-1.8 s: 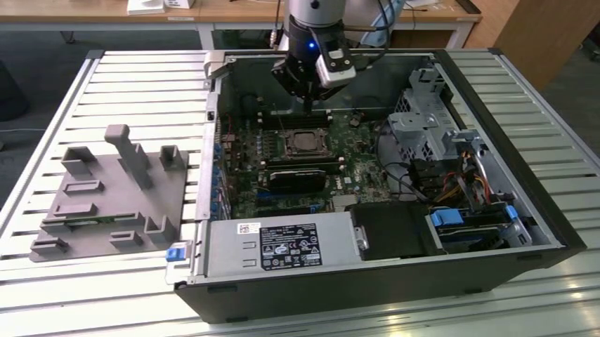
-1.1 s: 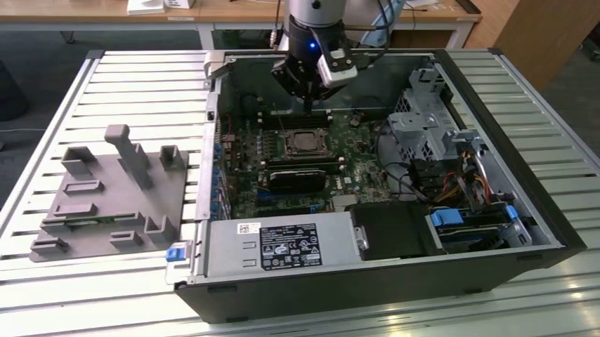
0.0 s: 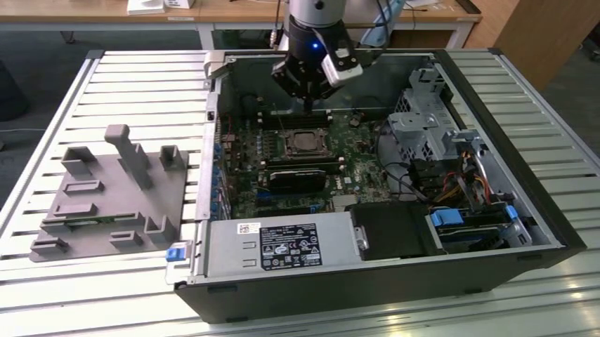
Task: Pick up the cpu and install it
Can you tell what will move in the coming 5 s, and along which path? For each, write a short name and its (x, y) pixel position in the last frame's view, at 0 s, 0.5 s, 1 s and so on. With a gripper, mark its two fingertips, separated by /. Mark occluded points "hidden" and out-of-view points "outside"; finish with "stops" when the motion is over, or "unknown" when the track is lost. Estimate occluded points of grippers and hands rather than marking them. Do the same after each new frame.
gripper: (307, 124)/(307, 124) (307, 124)/(307, 124) (304, 125)/(304, 125) (301, 125)/(301, 125) (301, 125)/(301, 125) (298, 126)/(298, 126) (289, 127)/(289, 127) (284, 128)/(284, 128) (283, 129)/(283, 129) stops

